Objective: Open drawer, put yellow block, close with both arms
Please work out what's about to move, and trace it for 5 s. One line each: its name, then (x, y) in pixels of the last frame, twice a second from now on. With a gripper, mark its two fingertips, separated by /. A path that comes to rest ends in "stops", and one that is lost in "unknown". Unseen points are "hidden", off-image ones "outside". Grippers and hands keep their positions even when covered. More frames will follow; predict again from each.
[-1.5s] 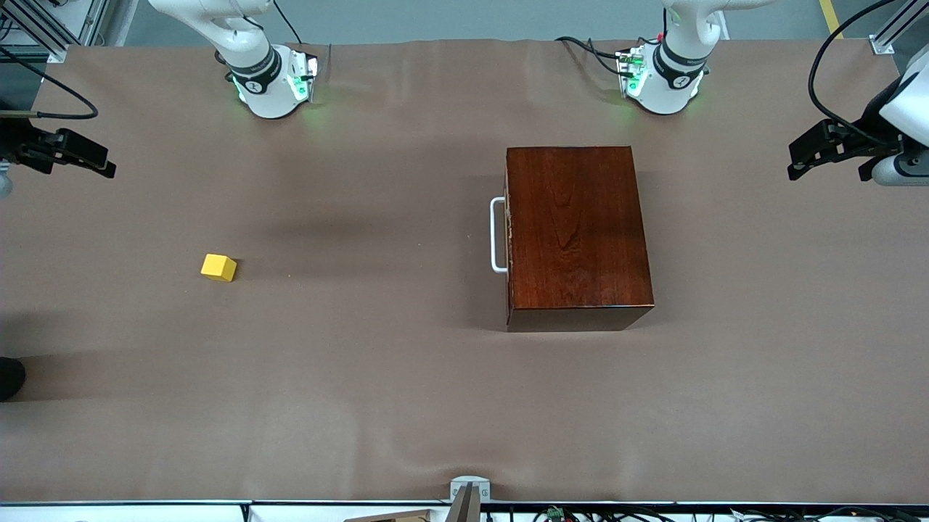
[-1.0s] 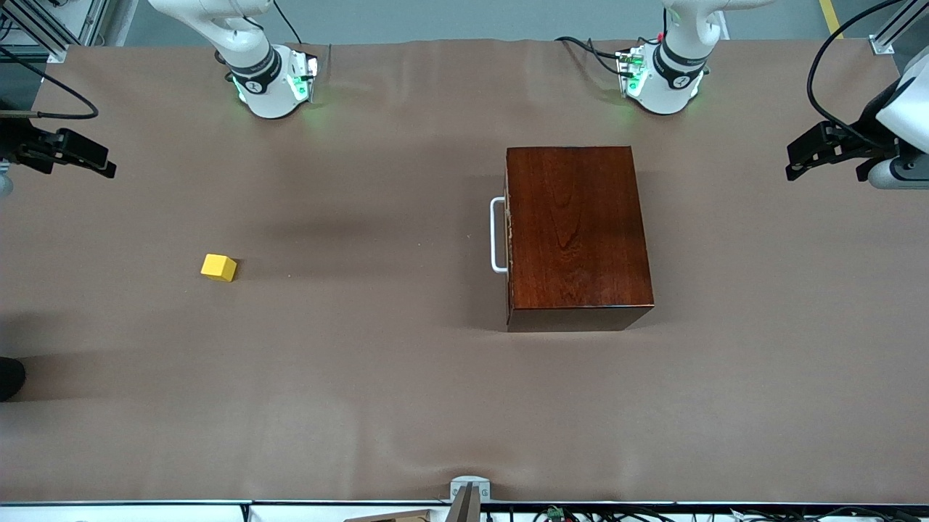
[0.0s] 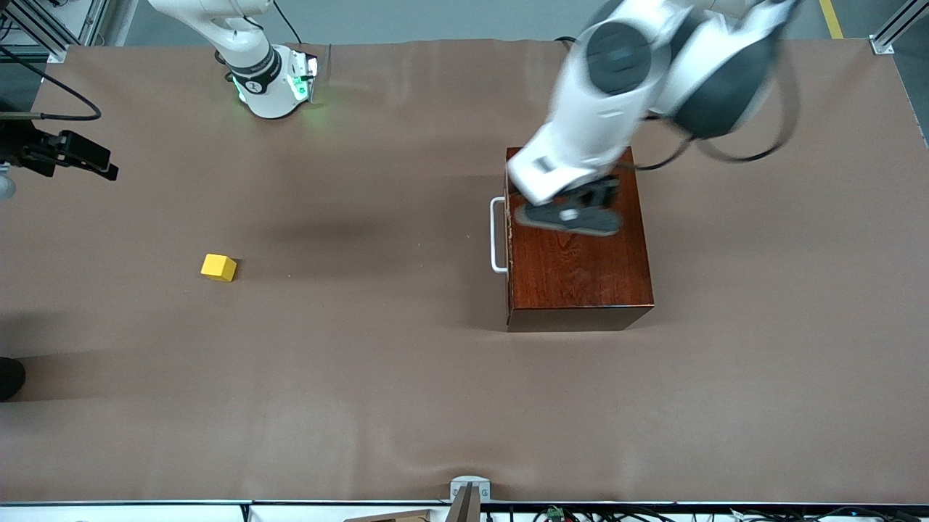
wooden drawer with white handle: (566, 235) (566, 235) (566, 235) (566, 235) (558, 235) (539, 235) (527, 235) (515, 235) (503, 235) (491, 235) (479, 235)
robot's left gripper: (534, 200)/(588, 208) (459, 224)/(504, 225) (456, 234)/(495, 232) (463, 239)/(500, 237) (453, 244)/(491, 238) (426, 247)/(465, 239) (414, 247)/(454, 238) (402, 247)/(442, 237) (369, 246)/(408, 237) (371, 244)/(410, 234) (393, 236)/(437, 226)
robot's right gripper: (56, 171)/(114, 175) (55, 177)/(113, 181) (51, 179)/(109, 183) (48, 181)/(105, 187) (50, 182)/(107, 188) (53, 180)/(109, 186) (47, 183)/(101, 190) (51, 189)/(105, 197) (59, 208)/(111, 216) (69, 219)/(120, 226) (106, 246)/(152, 253)

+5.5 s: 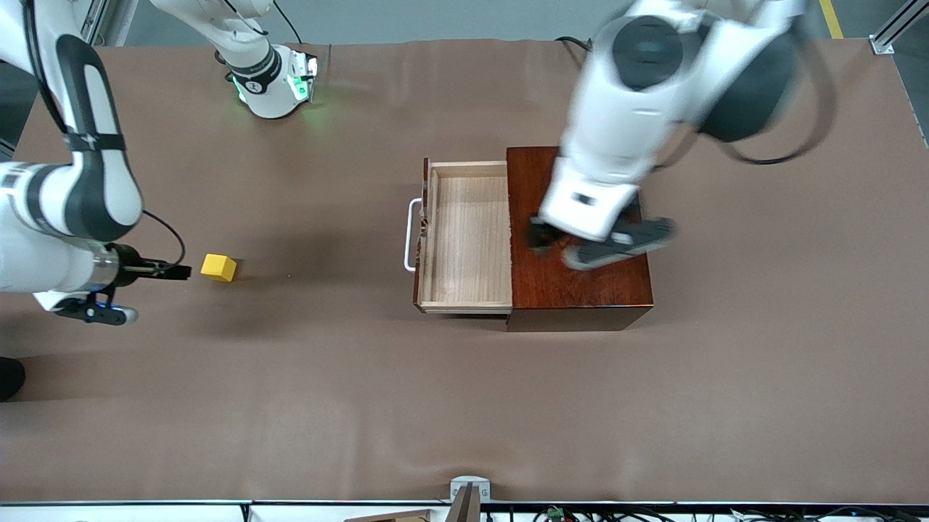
yellow block: (219, 267) (219, 267) (219, 267) (219, 266) (217, 260) (210, 242) (237, 228) (298, 215) (372, 204) (447, 203) (463, 213)
robot's left gripper: (540, 252)/(593, 236) (686, 254)/(742, 240) (780, 211)/(840, 205) (773, 184)/(833, 182) (773, 184)/(833, 181) (773, 181)/(833, 179) stops
robot's right gripper: (144, 264)/(186, 271) (178, 268)/(215, 274) (193, 267)/(228, 271) (202, 268)/(223, 269) (202, 261)/(223, 261) (190, 244)/(213, 244) (216, 229)/(240, 234) (280, 205)/(304, 218) (356, 183)/(374, 203) (435, 193)/(446, 216) (458, 204)/(466, 227)

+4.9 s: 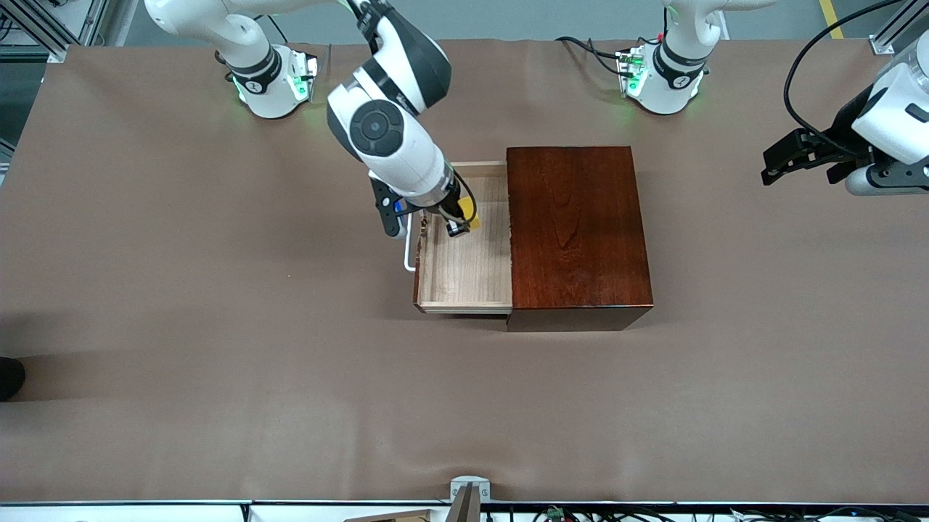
wooden drawer with white handle: (479, 235) (479, 235) (479, 235) (479, 235) (479, 235) (479, 235) (479, 235) (479, 235) (479, 235) (480, 235) (501, 235)
robot's left gripper: (767, 180)/(827, 178) (767, 180)/(827, 178) (766, 183)/(827, 181) (759, 183)/(820, 182) (724, 189)/(783, 192) (601, 206)/(656, 204) (436, 241)/(481, 227) (347, 237)/(381, 218) (358, 245)/(382, 223) (381, 251)/(402, 225) (396, 257)/(419, 229)
robot's right gripper: (456, 203)/(464, 226) (458, 205)/(466, 227) (456, 209)/(464, 230) (449, 204)/(461, 242) (426, 209)/(436, 253) (356, 223)/(367, 272) (246, 209)/(274, 252) (149, 189)/(190, 220) (87, 174)/(141, 187) (78, 177)/(132, 178) (65, 177)/(123, 179)

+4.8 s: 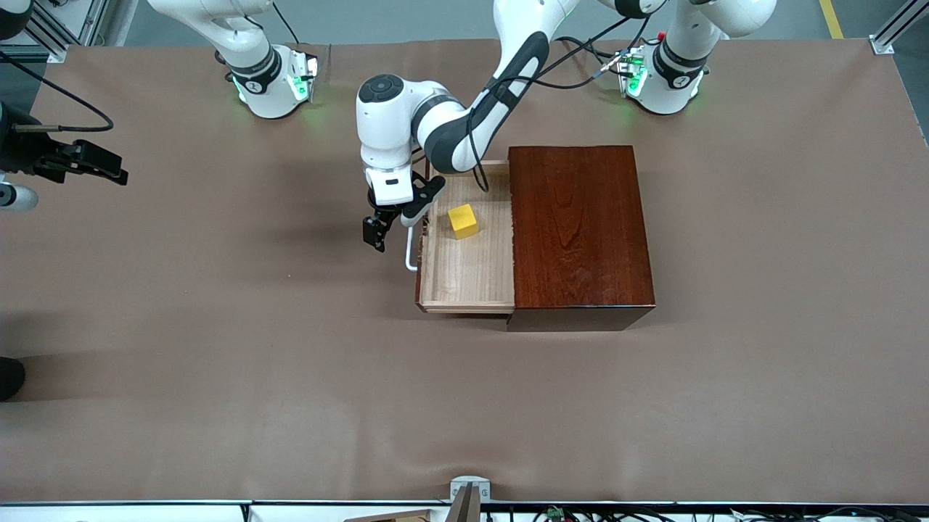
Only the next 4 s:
wooden drawer with white handle: (482, 235) (527, 235) (566, 235) stops
robot's left gripper: (380, 249)/(404, 224) (423, 261)/(443, 229) (478, 272)/(491, 235) (475, 271)/(488, 234) (499, 259)/(531, 222) (662, 259)/(711, 233) (777, 218)/(834, 215) (779, 187)/(837, 193) (769, 158)/(830, 160)

